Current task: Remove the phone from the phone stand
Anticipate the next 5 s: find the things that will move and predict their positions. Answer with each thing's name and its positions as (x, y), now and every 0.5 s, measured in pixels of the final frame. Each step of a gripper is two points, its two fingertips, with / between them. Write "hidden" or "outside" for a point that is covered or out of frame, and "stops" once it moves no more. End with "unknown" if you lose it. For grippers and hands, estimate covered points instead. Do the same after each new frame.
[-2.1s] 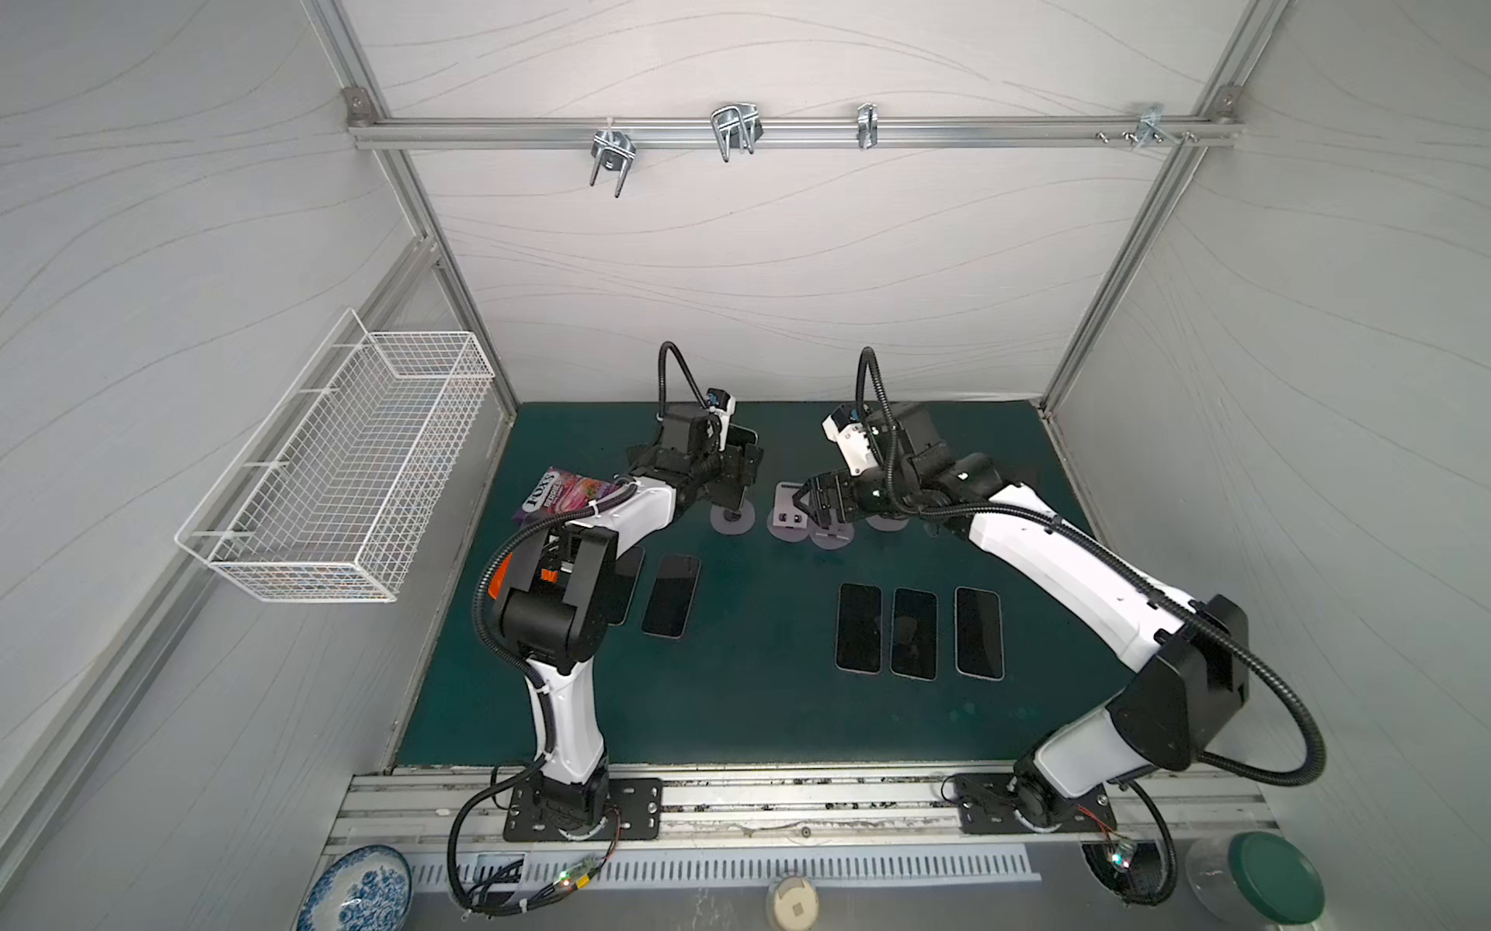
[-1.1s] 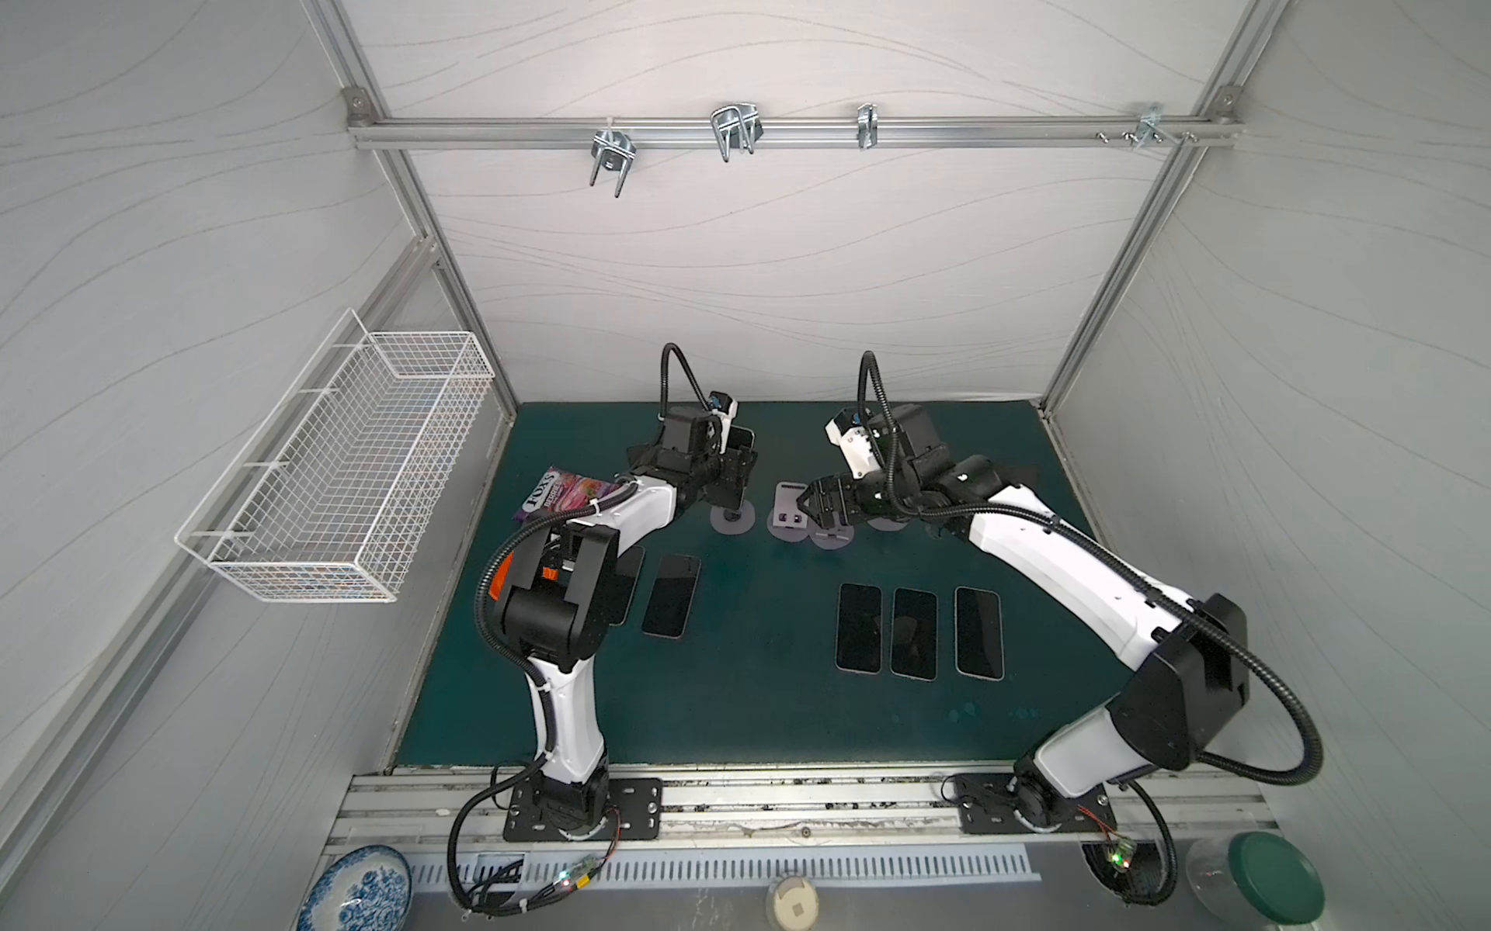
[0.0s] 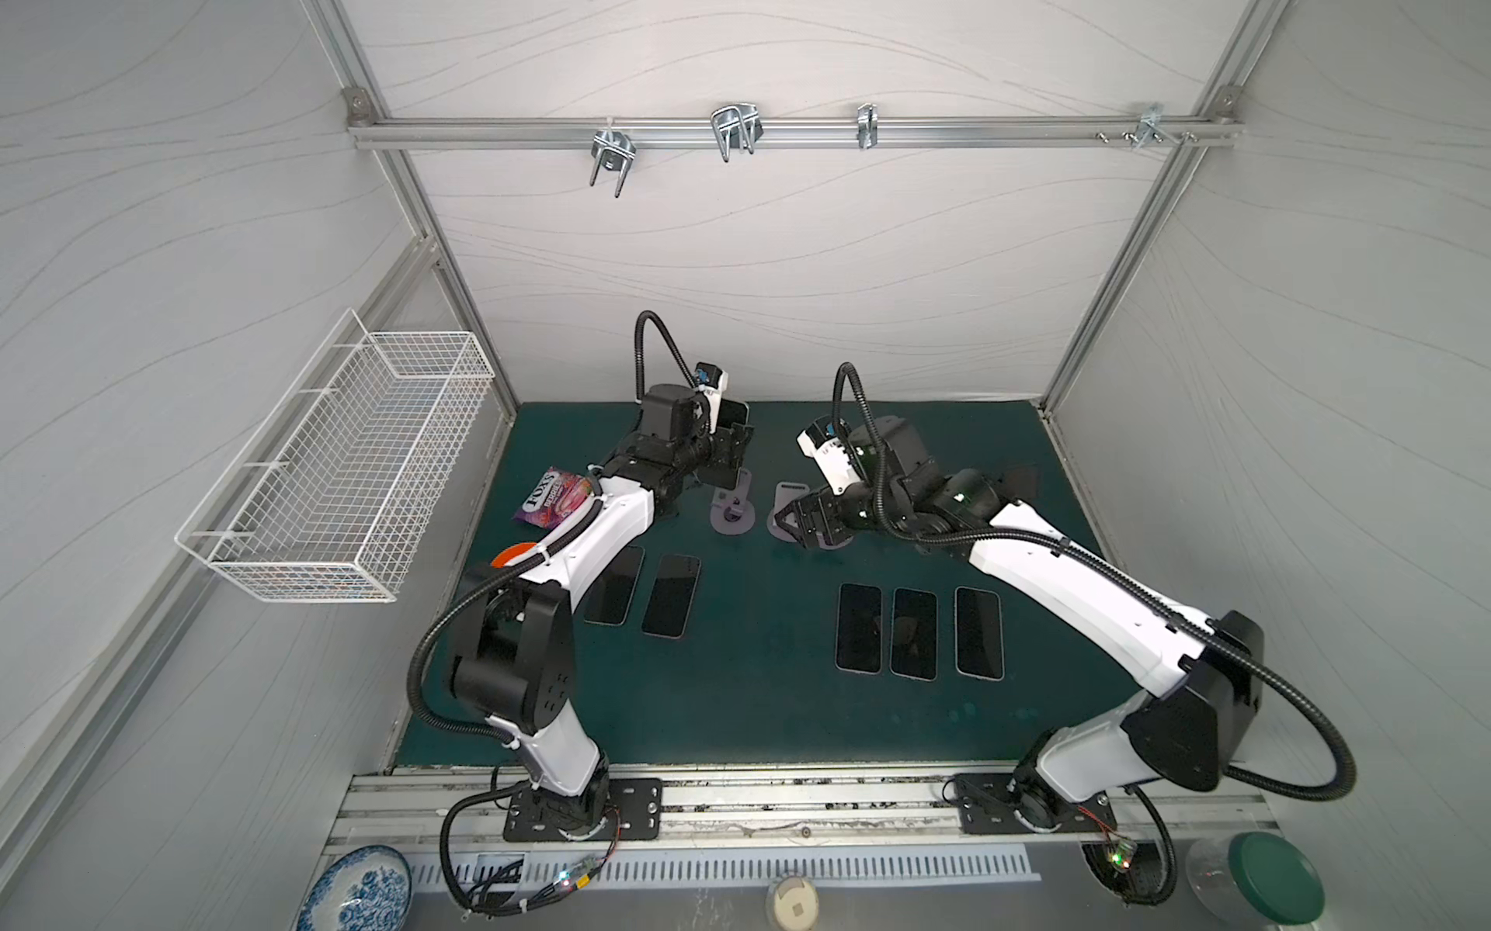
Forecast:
black smartphone: (727, 438) (722, 456) (703, 495) (688, 529) (680, 549) (681, 569) (688, 582) (693, 592) (704, 599) (724, 612) (730, 620)
left gripper: (706, 428)/(753, 433) (701, 445)/(750, 449) (680, 483)/(733, 488) (662, 517)/(718, 522) (654, 537)/(711, 541) (655, 554)/(714, 559) (663, 566)/(721, 570) (670, 576)/(726, 580) (680, 583)/(735, 587) (699, 595)/(752, 600) (709, 602)/(760, 606)
right gripper: (778, 526)/(792, 505) (767, 545)/(780, 524) (769, 542)/(783, 521) (776, 543)/(790, 522) (793, 555)/(807, 532) (803, 569)/(816, 545) (811, 580)/(823, 555) (814, 583)/(826, 560) stops

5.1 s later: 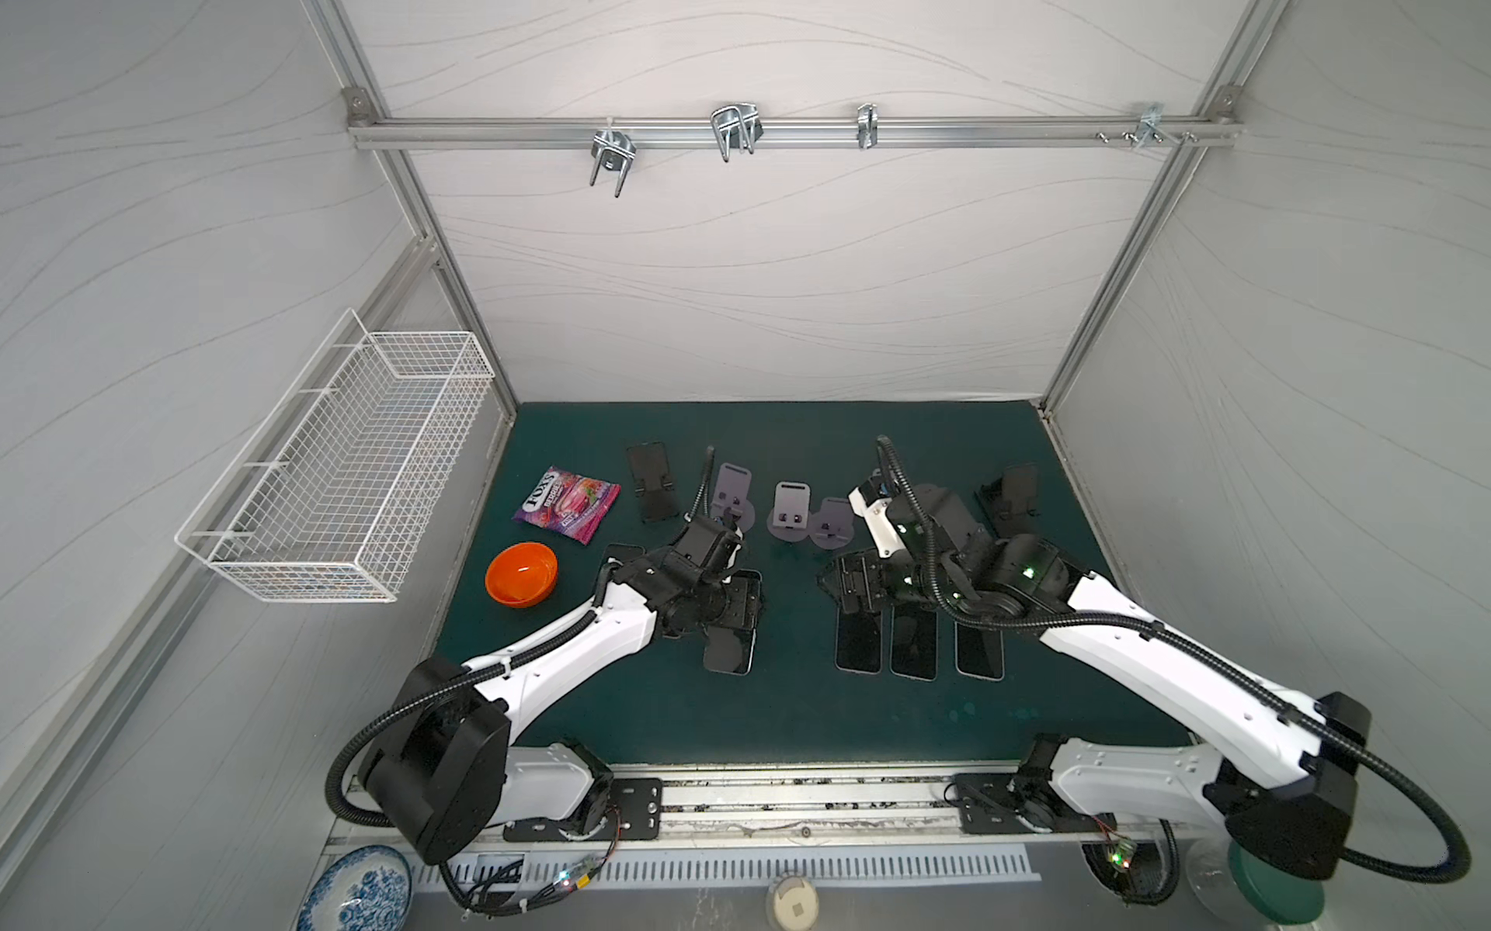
left gripper: (711, 603)/(762, 607) (717, 606)/(768, 611) (721, 609)/(770, 614) (721, 614)/(771, 618) (719, 618)/(771, 623) (716, 618)/(773, 623) (714, 617)/(775, 622) (710, 588)/(766, 593) (669, 573)/(715, 577) (612, 590)/(654, 592) (610, 587)/(650, 589)
right gripper: (822, 589)/(832, 566) (822, 589)/(832, 566) (823, 590)/(832, 567) (825, 594)/(835, 571) (828, 597)/(838, 574) (829, 598)/(839, 575) (829, 598)/(839, 575) (845, 551)/(855, 527) (910, 521)/(919, 493) (961, 553)/(980, 532) (953, 575)/(981, 568)

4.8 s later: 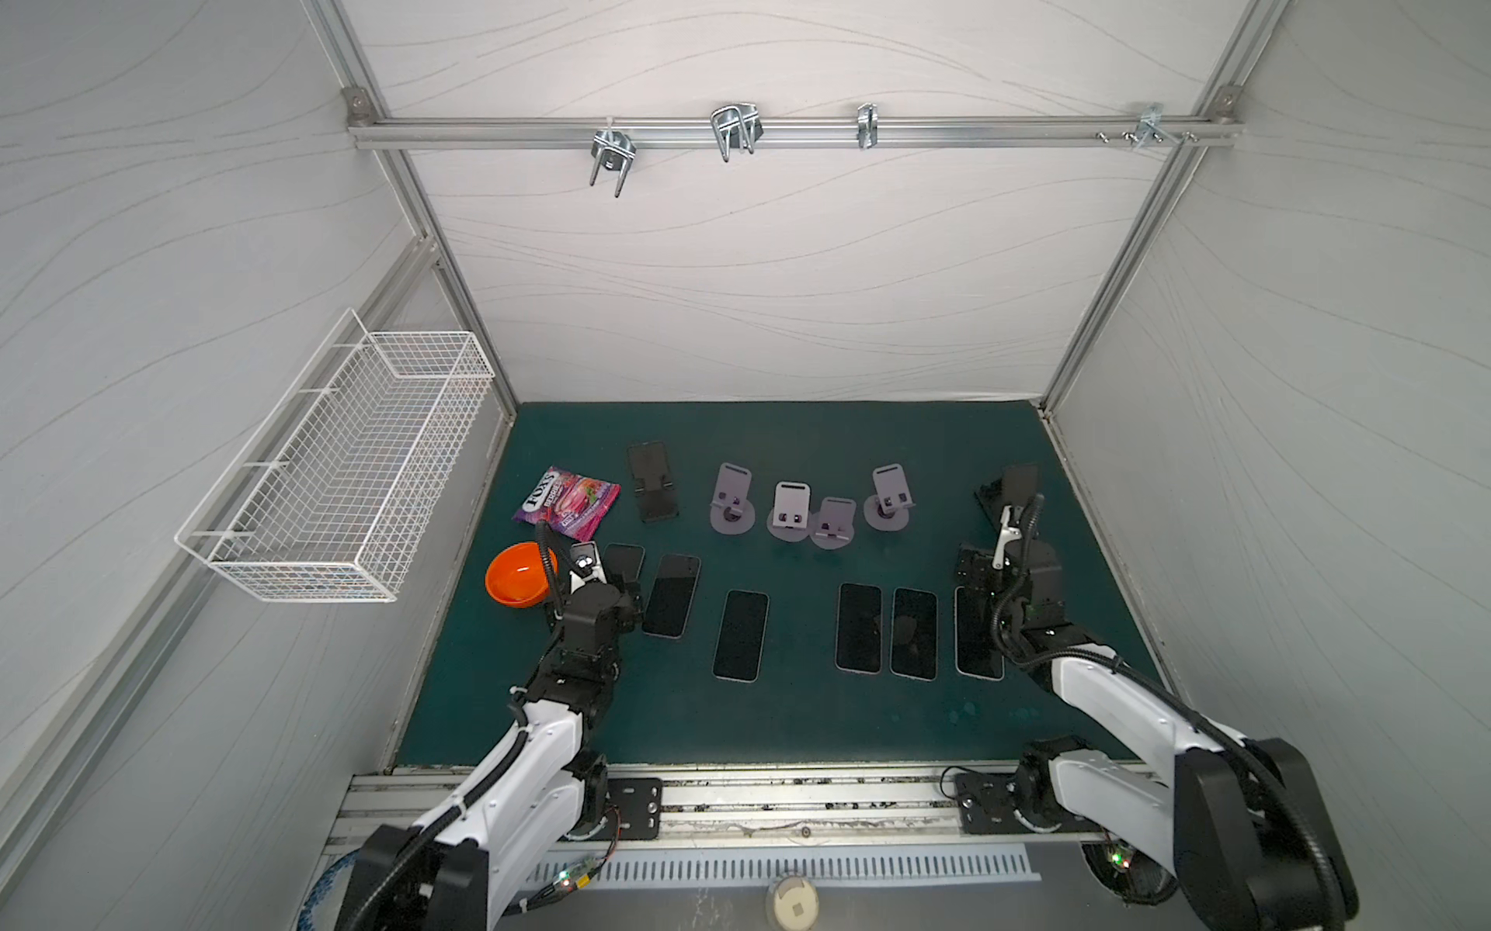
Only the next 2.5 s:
left gripper: (599, 596)/(641, 598) (616, 576)/(655, 577) (626, 555)/(663, 555) (622, 551)/(657, 553) (616, 548)/(650, 552) (611, 545)/(644, 552)
right gripper: (955, 575)/(985, 566) (951, 569)/(975, 559) (946, 559)/(963, 541) (944, 556)/(956, 536) (941, 553)/(950, 531) (939, 550)/(944, 526)

